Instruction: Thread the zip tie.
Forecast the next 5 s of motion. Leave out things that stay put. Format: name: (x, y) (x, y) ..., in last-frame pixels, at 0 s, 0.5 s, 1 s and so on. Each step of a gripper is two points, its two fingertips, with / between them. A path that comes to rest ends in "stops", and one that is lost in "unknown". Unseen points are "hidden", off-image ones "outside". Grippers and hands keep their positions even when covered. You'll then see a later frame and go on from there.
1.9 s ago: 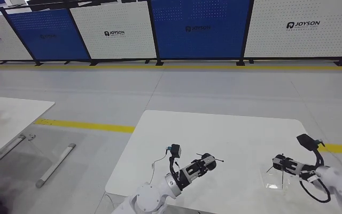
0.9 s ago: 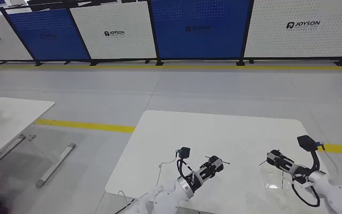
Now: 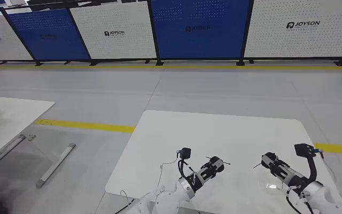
black zip tie: (218, 160) (218, 160) (218, 160) (218, 161) (219, 161) (222, 165) stops
black zip tie: (264, 161) (266, 158) (268, 161) (268, 162) (268, 162) (268, 162) (267, 168) (266, 171) (264, 175) (262, 176) (258, 174)
robot's left gripper: (223, 160)/(223, 160) (223, 160)/(223, 160) (223, 160)/(223, 160) (221, 159)/(222, 158) (223, 161)/(223, 161) (228, 165)/(228, 165) stops
robot's right gripper: (261, 156)/(261, 156) (263, 153)/(264, 153) (268, 156)/(268, 156) (268, 156)/(268, 156) (268, 156)/(268, 156) (268, 156)/(268, 156) (266, 160)/(266, 160) (267, 164)/(267, 164) (263, 171)/(263, 171) (264, 170)/(264, 170) (257, 169)/(257, 169)

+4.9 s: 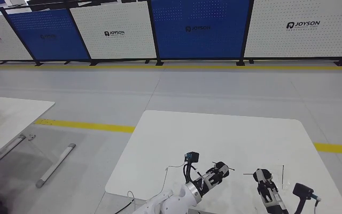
black zip tie: (258, 174) (258, 174) (258, 174) (255, 175) (254, 176) (255, 175) (254, 174) (250, 173) stops
robot's right gripper: (257, 169)/(257, 169) (257, 169)/(257, 169) (257, 169)/(257, 169) (253, 169)/(254, 169) (254, 171)/(254, 172) (257, 169)/(257, 170) (252, 169)/(252, 169) (249, 168)/(249, 168) (250, 167)/(250, 167) (248, 167)/(248, 167) (251, 167)/(251, 167)

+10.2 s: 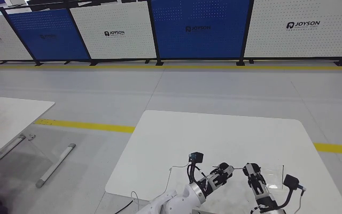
robot's right gripper: (247, 163)/(247, 163) (247, 163)/(247, 163) (244, 163)/(244, 163) (245, 163)/(245, 163) (247, 164)/(247, 164) (245, 164)/(245, 164) (243, 164)/(243, 164) (245, 163)/(245, 163) (245, 163)/(245, 163) (242, 162)/(246, 164) (245, 167)/(251, 171)

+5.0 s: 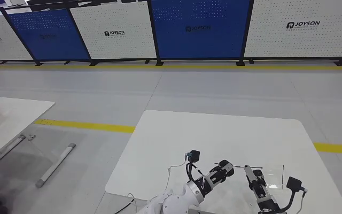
black zip tie: (227, 165) (220, 158) (220, 158) (220, 156) (223, 158) (226, 159) (227, 161) (229, 163) stops
black zip tie: (248, 167) (240, 157) (240, 157) (240, 154) (243, 156) (246, 158) (248, 160) (249, 163) (247, 164) (243, 164) (238, 165)
robot's left gripper: (232, 163)/(233, 163) (225, 156)/(225, 156) (225, 156)/(225, 156) (225, 154)/(225, 154) (228, 156)/(228, 156) (231, 157)/(231, 157) (233, 160)/(233, 160) (236, 162)/(236, 162) stops
robot's right gripper: (245, 167)/(251, 171) (246, 168)/(262, 167) (242, 169)/(265, 166) (233, 174)/(260, 167) (233, 171)/(259, 166) (229, 168)/(247, 164) (231, 166)/(241, 163) (236, 164)/(238, 163) (237, 163)/(237, 163) stops

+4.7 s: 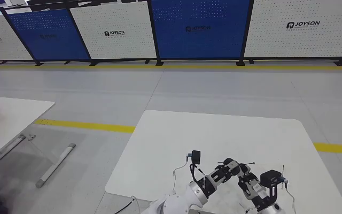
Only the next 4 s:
black zip tie: (229, 163) (229, 164) (229, 165) (229, 166) (223, 161) (217, 157) (210, 155) (201, 152) (196, 150)
black zip tie: (241, 164) (236, 165) (235, 166) (233, 167) (225, 160) (219, 156) (212, 154) (203, 151) (197, 149)
robot's left gripper: (237, 161)/(237, 161) (237, 162)/(237, 162) (238, 164)/(238, 164) (240, 167)/(240, 167) (230, 156)/(230, 156) (221, 153)/(221, 152) (223, 155)/(223, 154) (210, 148)/(210, 148) (200, 145)/(200, 144)
robot's right gripper: (235, 164)/(236, 164) (235, 165)/(235, 164) (235, 165)/(236, 164) (235, 164)/(235, 164) (234, 165)/(246, 161) (274, 168)/(292, 167) (285, 170)/(300, 172) (304, 168)/(314, 175) (312, 167)/(319, 179)

